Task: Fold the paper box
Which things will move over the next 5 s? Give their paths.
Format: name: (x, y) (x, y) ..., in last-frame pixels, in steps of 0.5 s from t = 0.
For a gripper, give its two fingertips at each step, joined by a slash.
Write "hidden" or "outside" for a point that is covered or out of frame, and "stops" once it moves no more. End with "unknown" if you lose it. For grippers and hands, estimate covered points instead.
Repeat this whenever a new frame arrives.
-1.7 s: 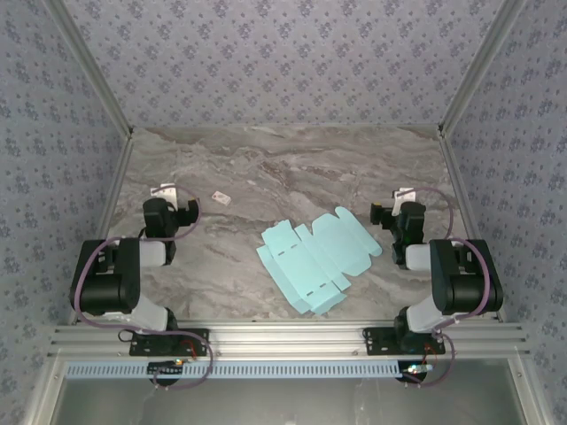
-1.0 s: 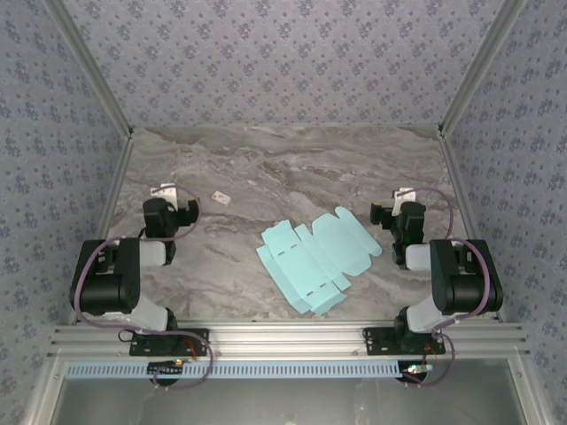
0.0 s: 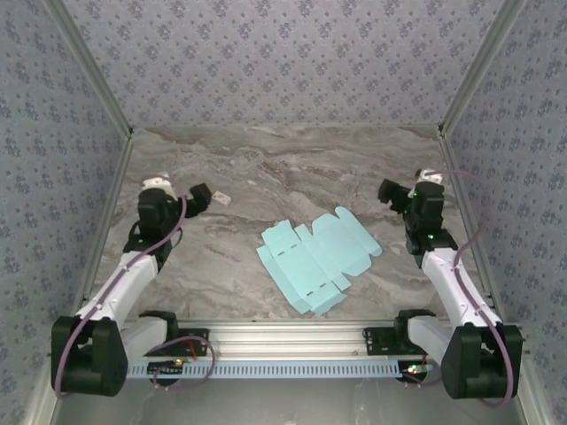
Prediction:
light blue paper box blank: (316, 258) (316, 258) (316, 258) (316, 255) (305, 230) (301, 225) (301, 218) (300, 210) (298, 204) (307, 175) (306, 148)
robot's left gripper: (176, 195)/(203, 186) (240, 242)/(260, 240) (255, 251)/(266, 251) (266, 247)/(267, 247) (262, 203)/(262, 203) (260, 200)/(260, 200) (260, 178)/(260, 178) (260, 179)/(260, 179) (259, 178)/(259, 178) (228, 163)/(249, 173) (226, 151)/(245, 154)
robot's right gripper: (389, 182)/(417, 193) (314, 232)/(337, 229) (311, 237)/(332, 234) (309, 228)/(331, 224) (317, 190)/(337, 182) (315, 194)/(334, 183) (299, 182)/(310, 155) (289, 186)/(292, 163) (292, 183)/(292, 180) (327, 158)/(327, 157) (345, 129)/(345, 128)

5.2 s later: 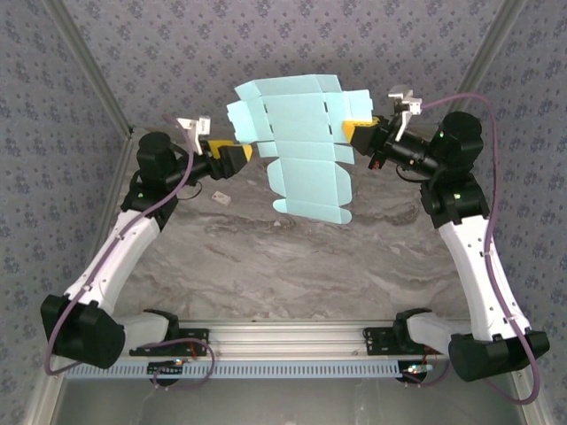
light blue paper box blank: (301, 142) (295, 152) (289, 162) (284, 175) (287, 199) (290, 212) (292, 217) (295, 221) (295, 222) (291, 223) (288, 220)
robot's left gripper: (233, 144)/(249, 148) (245, 121)/(253, 125) (248, 122)/(249, 122) (254, 165)/(254, 165) (261, 186)/(262, 186) (263, 187)/(263, 188) (261, 180)/(265, 191) (243, 178)/(256, 192) (232, 184)/(250, 198) (252, 192)/(262, 205) (263, 195)/(263, 195)
robot's right gripper: (345, 124)/(346, 124) (343, 122)/(343, 121) (343, 122)/(344, 121) (347, 148)/(368, 130) (315, 180)/(320, 156) (312, 178)/(312, 174) (314, 177)/(314, 177) (318, 187)/(318, 186) (315, 188)/(315, 188) (317, 186)/(317, 186) (316, 179)/(316, 178)

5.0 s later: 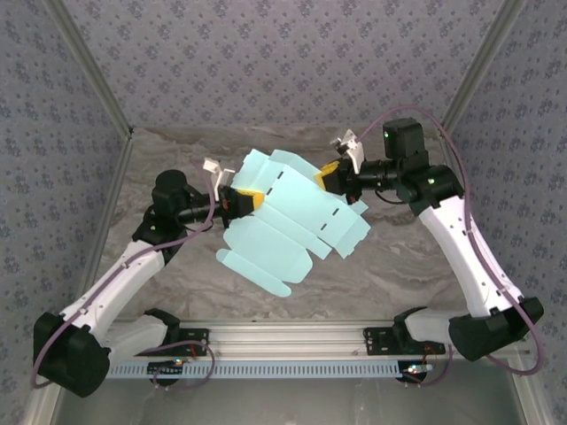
light blue paper box blank: (288, 220) (282, 219) (281, 220) (283, 222) (299, 225) (308, 227) (309, 226) (310, 226) (312, 222) (309, 228) (315, 228)
robot's left gripper: (263, 195)/(263, 196) (260, 191)/(260, 191) (260, 189)/(260, 189) (261, 193)/(261, 193) (249, 188)/(258, 189) (229, 189)/(245, 192) (243, 189)/(258, 196) (254, 197)/(269, 202) (279, 213)/(292, 218) (311, 224)/(322, 227) (315, 227)/(325, 229)
robot's right gripper: (316, 179)/(316, 178) (309, 175)/(309, 174) (305, 172)/(306, 171) (308, 176)/(308, 176) (317, 188)/(318, 188) (322, 189)/(322, 189) (317, 190)/(318, 190) (320, 188)/(320, 187) (326, 185)/(327, 184) (331, 192)/(331, 191) (331, 195)/(332, 195)

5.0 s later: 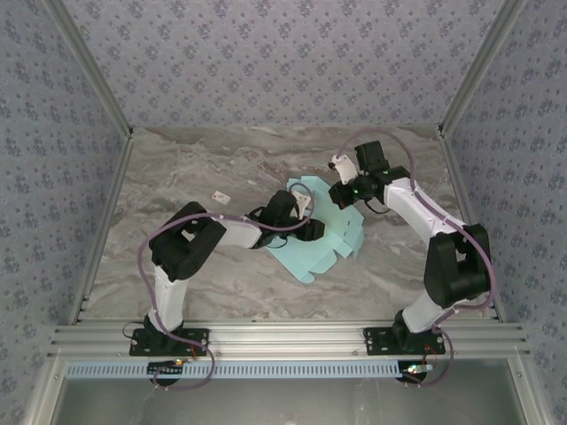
robot's left gripper: (315, 227)/(324, 229) (318, 222)/(327, 225) (315, 220)/(324, 222) (301, 222)/(311, 224) (272, 210)/(283, 209) (281, 207)/(293, 210) (286, 208)/(298, 212) (287, 212)/(299, 217) (290, 218)/(300, 222) (291, 218)/(301, 222) (291, 222)/(301, 227)

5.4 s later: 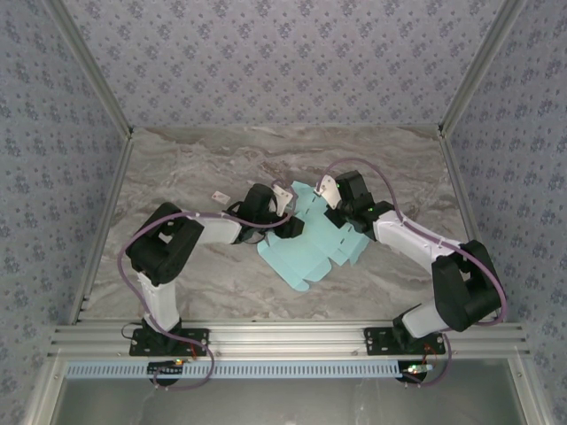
robot's left gripper: (294, 221)/(304, 225) (299, 226)/(308, 232) (301, 225)/(310, 231) (289, 202)/(299, 209) (291, 190)/(300, 196) (304, 196)/(311, 201) (307, 198)/(314, 204) (263, 189)/(275, 194) (235, 196)/(250, 195) (255, 202)/(268, 202) (267, 211)/(278, 213)
robot's right gripper: (332, 203)/(333, 203) (333, 204)/(333, 204) (334, 203)/(334, 203) (328, 203)/(328, 202) (325, 205)/(326, 205) (327, 205)/(327, 204) (328, 205)/(328, 204) (326, 204)/(327, 203) (310, 204)/(311, 203) stops

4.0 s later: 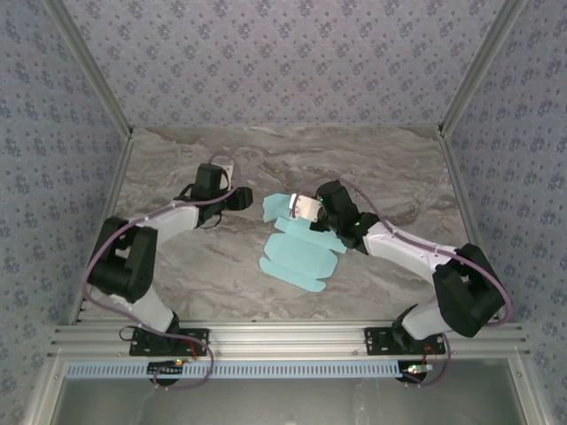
light blue paper box blank: (307, 237) (308, 238) (310, 239) (312, 240) (314, 241) stops
robot's left gripper: (234, 195)/(249, 195) (254, 201)/(267, 202) (267, 211)/(278, 213) (274, 213)/(284, 217) (282, 215)/(290, 220) (284, 216)/(291, 223) (287, 218)/(293, 225) (281, 215)/(289, 224) (256, 204)/(266, 207) (283, 213)/(291, 219) (289, 215)/(297, 221)

